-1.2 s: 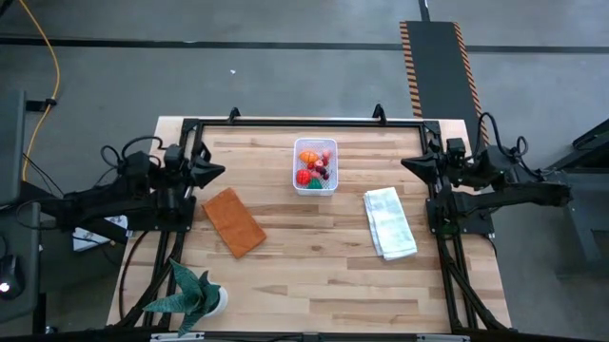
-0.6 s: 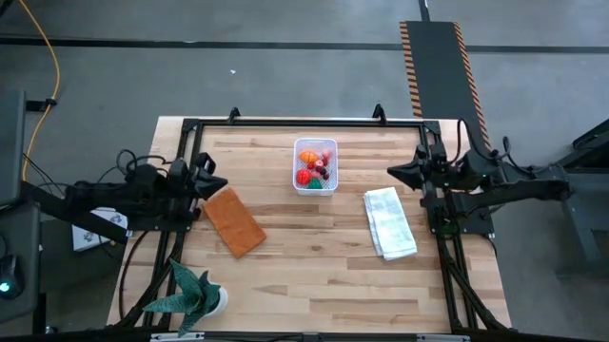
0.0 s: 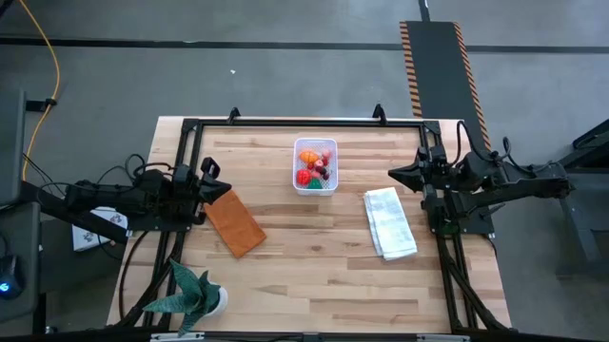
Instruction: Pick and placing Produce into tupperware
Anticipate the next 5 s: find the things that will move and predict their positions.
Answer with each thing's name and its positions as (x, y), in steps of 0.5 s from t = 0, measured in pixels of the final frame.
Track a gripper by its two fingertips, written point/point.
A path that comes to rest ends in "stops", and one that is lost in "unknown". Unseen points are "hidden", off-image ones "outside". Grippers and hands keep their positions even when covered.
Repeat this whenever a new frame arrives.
robot's left gripper: (232, 187)/(232, 187) (239, 195)/(239, 195) (241, 207)/(241, 207) stops
robot's right gripper: (387, 173)/(387, 173) (391, 173)/(391, 173) (399, 171)/(399, 171) (403, 173)/(403, 173) (419, 161)/(419, 161) (418, 167)/(418, 167) (415, 173)/(415, 173) (411, 175)/(411, 175) (408, 176)/(408, 176) (404, 178)/(404, 178) (387, 188)/(387, 188)

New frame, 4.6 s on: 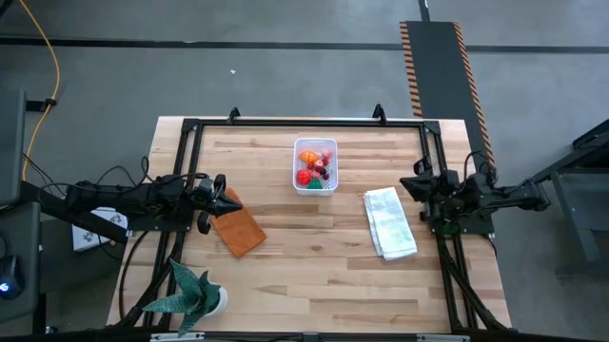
robot's right gripper: (401, 179)/(401, 179) (386, 189)/(386, 189) (382, 197)/(382, 197) (379, 201)/(379, 201) stops

